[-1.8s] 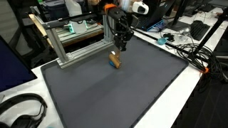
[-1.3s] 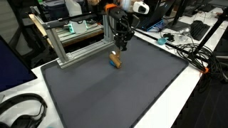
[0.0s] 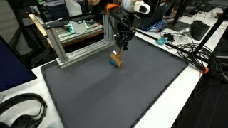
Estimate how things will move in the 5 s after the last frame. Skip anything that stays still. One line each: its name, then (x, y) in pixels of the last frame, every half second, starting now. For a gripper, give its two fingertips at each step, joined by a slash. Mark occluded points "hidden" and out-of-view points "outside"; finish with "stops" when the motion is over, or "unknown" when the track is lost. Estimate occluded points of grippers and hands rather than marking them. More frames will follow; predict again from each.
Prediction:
wooden roller with handle: (117, 58) (118, 58) (118, 58) (120, 57) (127, 54) (130, 49) (130, 44) (123, 39) (127, 40) (134, 45) (129, 50)
gripper: (124, 45)/(120, 41) (125, 45)/(121, 41) (125, 45)/(121, 41) (126, 44)/(122, 40) (132, 42)/(128, 38) (134, 39)/(130, 35) (130, 27)/(130, 23) (122, 22)/(123, 17) (125, 23)/(127, 18) (135, 25)/(139, 21) (127, 31)/(133, 28)

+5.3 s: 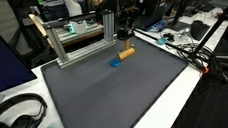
wooden roller with handle: (126, 51) (121, 53) (116, 55) (114, 57) (115, 58) stops
gripper: (124, 34)/(130, 31) (115, 39)/(121, 37) (110, 40)/(117, 39) (112, 42)/(118, 41) (113, 44)/(120, 43) (114, 45)/(121, 44) stops

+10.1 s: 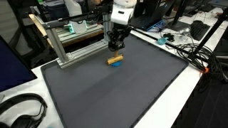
wooden roller with handle: (115, 58) (114, 55) (112, 51) (112, 47) (114, 47) (116, 54) (115, 57) (115, 59) stops
gripper: (114, 46)/(120, 44) (114, 46)/(120, 43) (110, 42)/(116, 40) (111, 35)/(117, 34) (113, 31)/(120, 30) (112, 41)/(119, 40) (112, 45)/(119, 44) (113, 46)/(119, 44) (114, 47)/(120, 45) stops

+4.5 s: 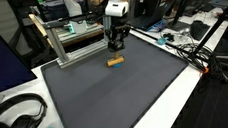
wooden roller with handle: (116, 60) (116, 60) (116, 60) (118, 62) (119, 64) (119, 61) (118, 57) (118, 60) (118, 62) (117, 61) (116, 59)
gripper: (114, 47)/(121, 45) (114, 47)/(121, 45) (115, 47)/(121, 45) (116, 48)/(122, 46) (117, 50)/(124, 48) (117, 46)/(123, 45) (118, 40)/(124, 38) (114, 45)/(120, 43) (116, 48)/(122, 45) (114, 46)/(120, 44) (113, 46)/(119, 44)

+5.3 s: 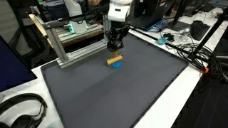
wooden roller with handle: (115, 58) (114, 59) (114, 59) (114, 58) (114, 58) (114, 58) (113, 57) (112, 55) (107, 50) (108, 49) (110, 40)
gripper: (113, 46)/(119, 44) (113, 47)/(119, 44) (113, 47)/(119, 45) (113, 47)/(119, 45) (114, 47)/(120, 45) (114, 47)/(120, 45) (114, 47)/(120, 45) (114, 47)/(120, 44) (109, 44)/(114, 42) (109, 41)/(114, 39) (110, 26)/(115, 25)

